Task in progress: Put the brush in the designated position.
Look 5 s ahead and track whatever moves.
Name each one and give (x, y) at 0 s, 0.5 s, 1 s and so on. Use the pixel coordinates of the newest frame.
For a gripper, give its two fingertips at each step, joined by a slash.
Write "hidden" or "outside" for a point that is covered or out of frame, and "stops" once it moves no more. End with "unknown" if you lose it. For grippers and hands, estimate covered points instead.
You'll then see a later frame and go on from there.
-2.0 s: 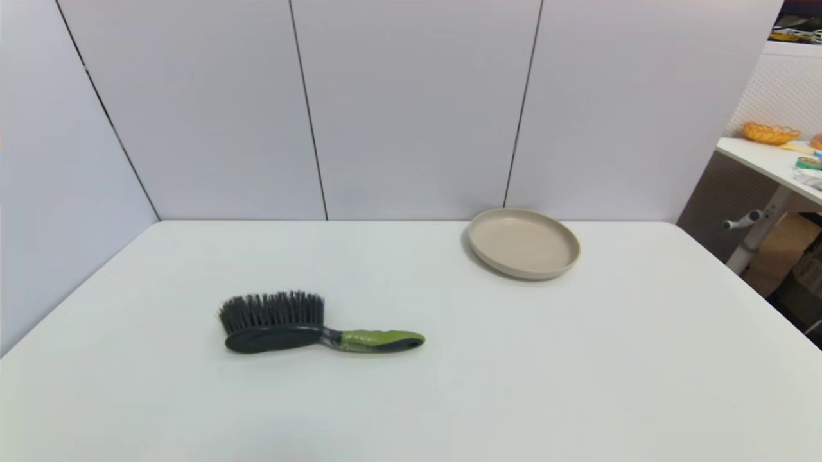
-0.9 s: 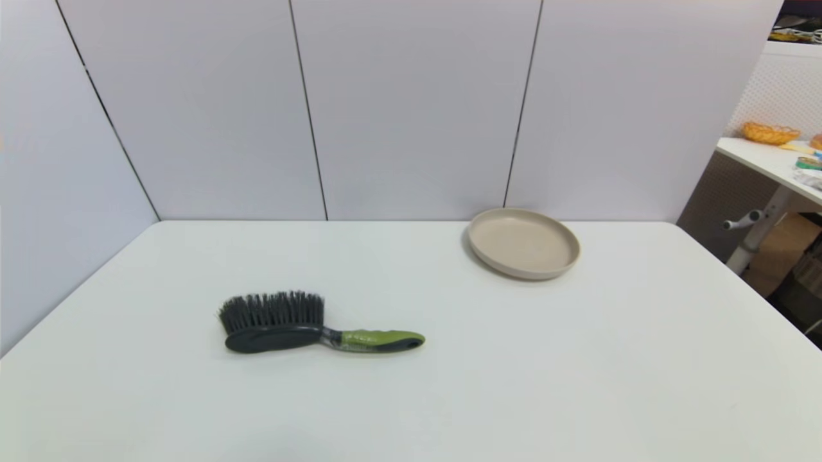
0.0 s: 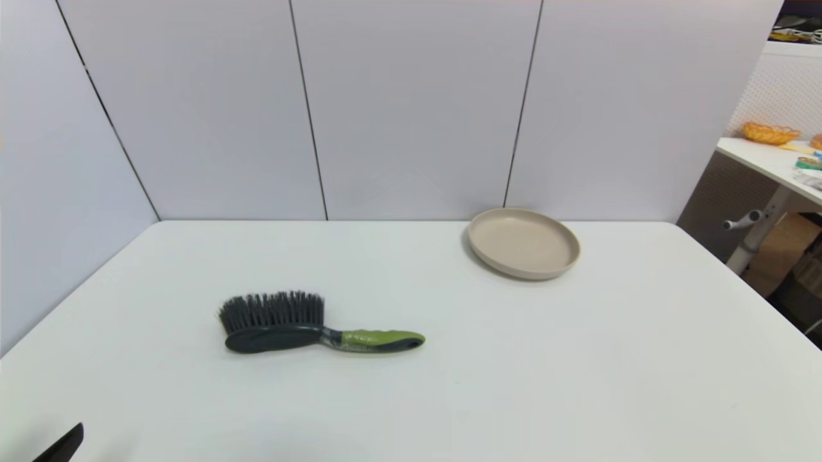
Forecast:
robot's left gripper: outside/(83, 424) (117, 247)/(190, 288) (256, 218)/(311, 253) (295, 227)/(356, 245) (270, 272)/(344, 276) (278, 289)/(353, 286) (271, 321)/(345, 301) (280, 332)/(347, 302) (287, 342)/(349, 309) (288, 349)/(346, 312) (287, 350)/(344, 313)

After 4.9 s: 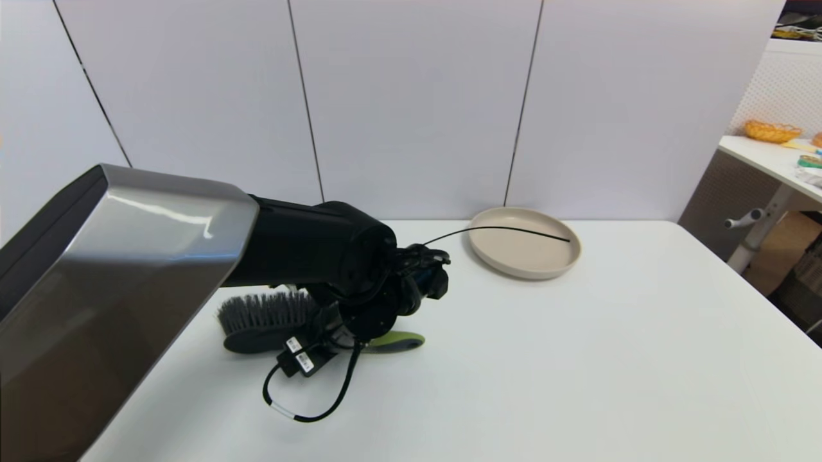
hand brush with green handle: (313, 329) (313, 329) (313, 329) (318, 331) (322, 333) (318, 325) (310, 308) (330, 276) (378, 259) (417, 264) (429, 269)
robot's left gripper: (286, 350)/(344, 312) (288, 352)/(344, 315) (288, 353)/(344, 315) (292, 352)/(345, 316) (311, 339)/(329, 326) (313, 330)/(322, 325) (302, 308)/(312, 304) (316, 267)/(327, 267) (371, 247)/(380, 250) (407, 260)/(416, 263) (422, 263)/(430, 267)

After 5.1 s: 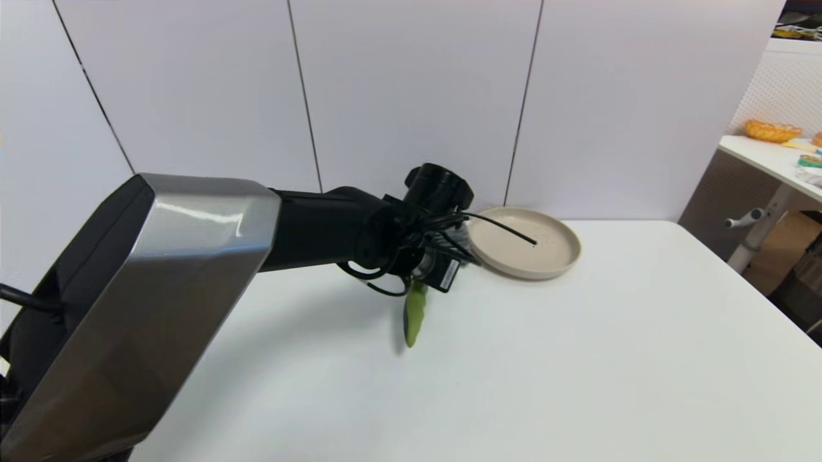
robot's left gripper: (420, 260)/(428, 264) (414, 255)/(421, 259) (415, 262)/(422, 265) (413, 264)/(420, 268) (413, 264)/(420, 268) (407, 262)/(423, 270) (393, 249)/(429, 266) (326, 196)/(378, 216) (161, 190)/(237, 213) (20, 245)/(123, 266) outside/(39, 356)

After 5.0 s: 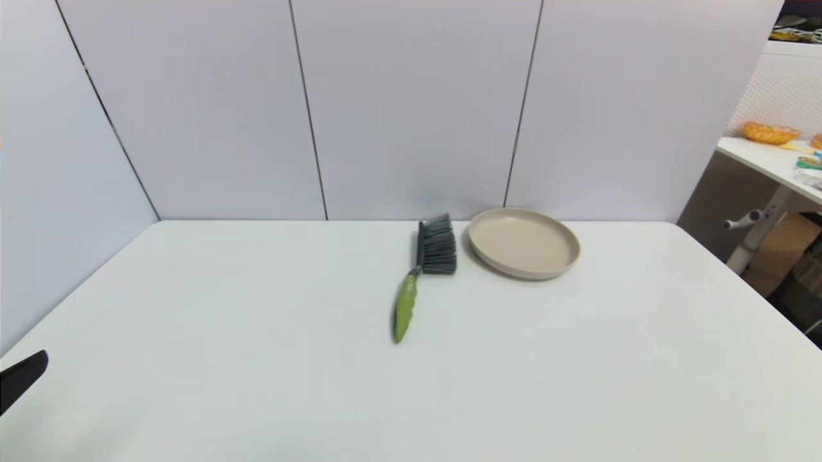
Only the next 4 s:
robot's left gripper: outside/(39, 356) outside outside outside/(4, 450) outside outside stops

